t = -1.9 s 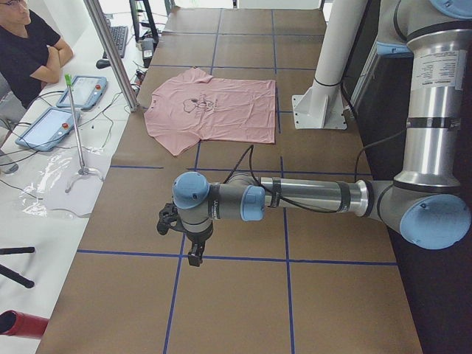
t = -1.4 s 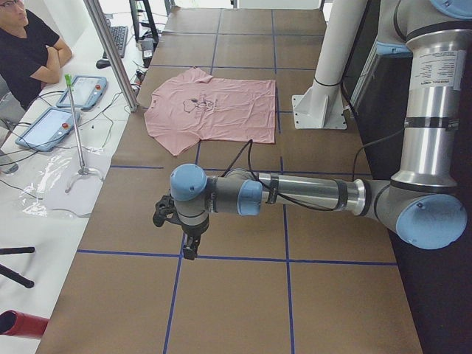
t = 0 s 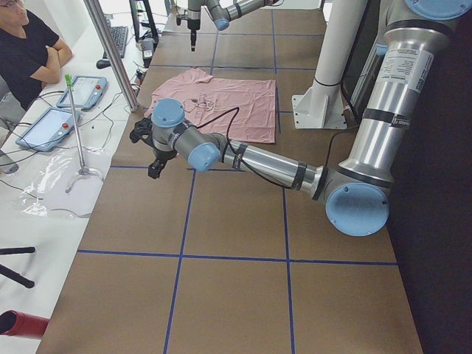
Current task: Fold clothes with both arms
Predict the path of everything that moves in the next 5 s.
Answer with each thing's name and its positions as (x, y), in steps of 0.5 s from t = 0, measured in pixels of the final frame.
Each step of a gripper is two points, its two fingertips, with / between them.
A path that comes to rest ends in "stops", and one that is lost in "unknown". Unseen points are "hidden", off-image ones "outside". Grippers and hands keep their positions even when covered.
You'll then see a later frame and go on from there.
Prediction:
robot's left gripper: (157, 176)/(171, 158) (161, 170)/(173, 151) (162, 169)/(174, 150) (162, 168)/(174, 149) (163, 166)/(175, 147) (163, 163)/(175, 145) (163, 164)/(175, 145) (163, 164)/(175, 145) (161, 162)/(174, 143) (161, 161)/(173, 142) (166, 153)/(174, 134)
robot's right gripper: (193, 52)/(194, 46) (196, 67)/(195, 60) (196, 70)/(196, 63) (195, 71)/(196, 64) (195, 71)/(195, 67) (193, 69)/(193, 69) (189, 69)/(189, 69) (184, 79)/(184, 79) (180, 87)/(179, 86) (182, 94)/(182, 87) (186, 85)/(187, 76)

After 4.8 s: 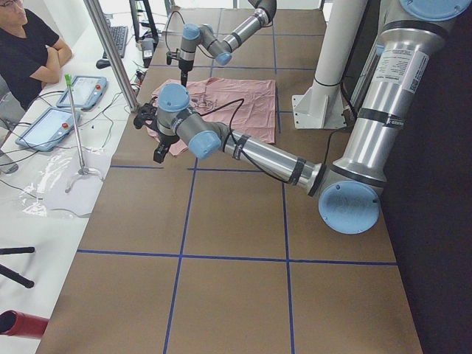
robot's left gripper: (161, 159)/(173, 140) (178, 147)/(182, 129) (174, 154)/(175, 138) (173, 158)/(174, 144) (173, 159)/(174, 148) (173, 155)/(173, 152) (173, 140)/(173, 140) (175, 111)/(175, 111) (178, 109)/(177, 109) (180, 105)/(179, 97) (198, 106)/(196, 91)
robot's right gripper: (183, 92)/(183, 84) (193, 68)/(195, 61) (206, 52)/(208, 45) (211, 49)/(211, 42) (210, 49)/(211, 42) (210, 49)/(211, 42) (210, 49)/(211, 42) (211, 49)/(212, 42) (211, 49)/(212, 42) (211, 49)/(212, 42) (222, 50)/(223, 44)

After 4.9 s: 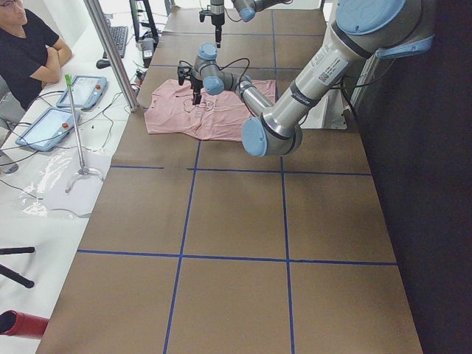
robot's left gripper: (194, 105)/(193, 90) (219, 113)/(219, 98) (229, 118)/(228, 104) (229, 119)/(229, 105) (229, 119)/(229, 104) (229, 118)/(229, 103) (229, 117)/(229, 102) (229, 117)/(229, 103) (241, 122)/(238, 108) (268, 133)/(262, 120) (271, 141)/(264, 129)
robot's right gripper: (219, 49)/(220, 43) (239, 62)/(241, 56) (262, 79)/(264, 72) (270, 83)/(271, 75) (271, 85)/(272, 76) (272, 85)/(273, 78) (273, 84)/(273, 80) (272, 82)/(272, 82) (270, 79)/(270, 79) stops

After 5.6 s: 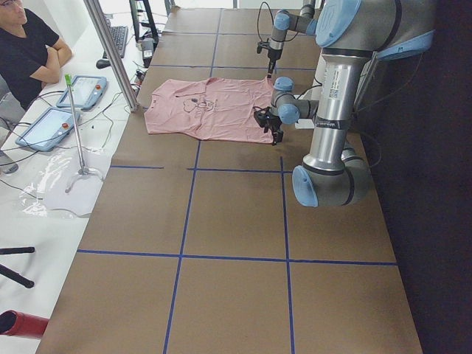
pink T-shirt: (212, 110) (212, 110) (212, 110) (212, 109) (214, 109) (227, 107) (238, 106) (241, 107) (233, 108) (226, 109) (221, 109)
robot's left gripper: (273, 145)/(266, 133) (276, 147)/(268, 136) (276, 145)/(270, 137) (273, 140)/(273, 140) (273, 133)/(273, 133) (281, 119)/(281, 119) (307, 105)/(307, 105) (301, 106)/(301, 106) (264, 112)/(264, 112) (226, 118)/(226, 118) (207, 130)/(207, 129)
robot's right gripper: (269, 78)/(269, 78) (269, 78)/(269, 78) (269, 78)/(269, 78) (268, 78)/(268, 78) (268, 75)/(268, 75) (279, 68)/(279, 68) (299, 63)/(299, 63) (288, 63)/(288, 63) (255, 60)/(255, 60) (222, 63)/(222, 63) (208, 68)/(208, 67)

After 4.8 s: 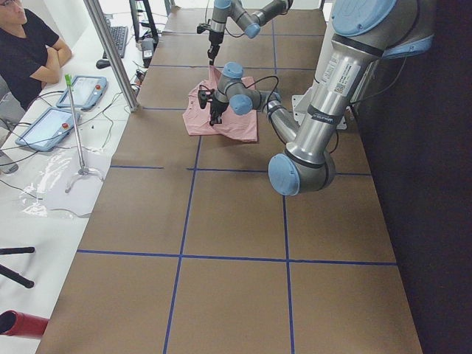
robot's left gripper: (212, 125)/(212, 125) (204, 133)/(204, 133) (202, 131)/(202, 130) (201, 128)/(201, 128) (201, 131)/(200, 128) (202, 133)/(199, 120) (206, 121)/(203, 106) (209, 117)/(205, 102) stops
robot's right gripper: (212, 66)/(212, 65) (205, 68)/(205, 68) (203, 70)/(203, 70) (202, 71)/(202, 71) (203, 73)/(204, 71) (205, 72)/(210, 67) (222, 69)/(227, 64) (239, 80)/(243, 74) (247, 83)/(251, 76) (249, 83)/(251, 79) (250, 81)/(251, 80)

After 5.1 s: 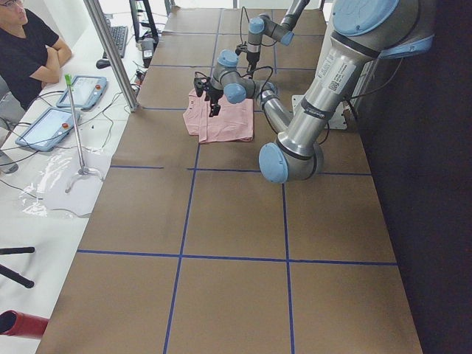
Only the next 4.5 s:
pink T-shirt: (221, 111) (234, 104) (246, 96) (249, 95) (249, 95) (249, 95) (249, 95) (247, 96) (242, 99) (239, 101)
robot's left gripper: (210, 117)/(206, 102) (211, 115)/(207, 100) (214, 114)/(211, 99) (233, 115)/(227, 102) (256, 126)/(246, 115) (265, 128)/(256, 119) (263, 129)/(255, 120) (258, 125)/(257, 124) (250, 122)/(250, 122) (223, 120)/(223, 120)
robot's right gripper: (251, 80)/(251, 80) (266, 74)/(266, 73) (292, 76)/(292, 75) (285, 74)/(287, 69) (268, 68)/(272, 64) (263, 65)/(267, 61) (261, 64)/(266, 60) (261, 63)/(266, 60) (260, 63)/(265, 60) (257, 63)/(262, 60)

